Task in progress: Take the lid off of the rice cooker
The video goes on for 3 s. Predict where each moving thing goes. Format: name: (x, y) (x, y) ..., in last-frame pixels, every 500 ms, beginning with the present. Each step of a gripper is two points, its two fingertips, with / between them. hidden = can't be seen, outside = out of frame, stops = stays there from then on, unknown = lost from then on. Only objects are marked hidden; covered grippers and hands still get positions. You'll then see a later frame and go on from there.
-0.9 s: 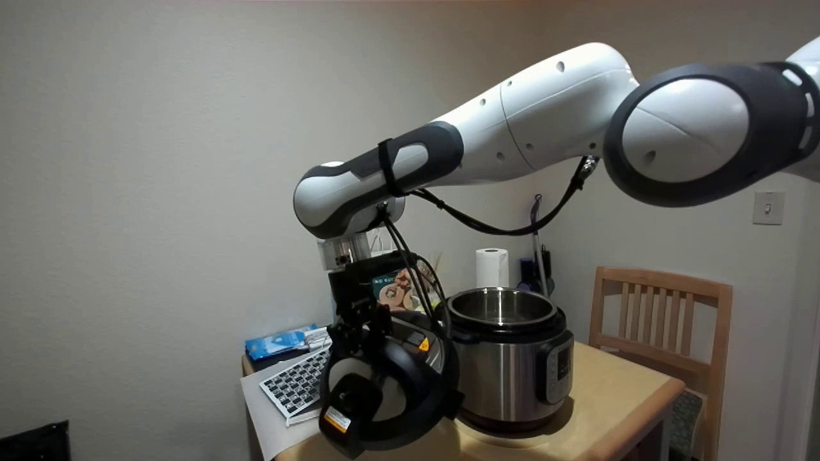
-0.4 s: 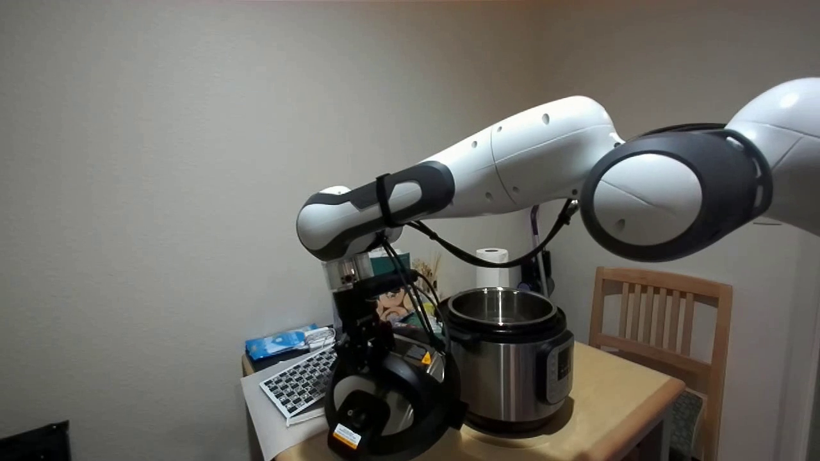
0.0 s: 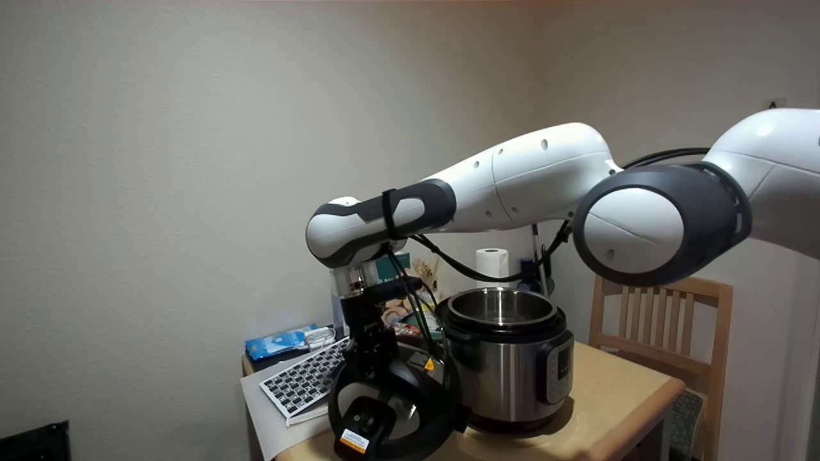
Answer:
black and steel cooker lid: (395, 405) (393, 419) (401, 428) (404, 435) (405, 441) (400, 449) (398, 451)
gripper: (382, 385)/(382, 385) (381, 402)/(381, 402) (388, 408)/(388, 408) (393, 415)/(393, 415) (403, 418)/(398, 423) (404, 382)/(388, 398) (391, 329)/(367, 348)

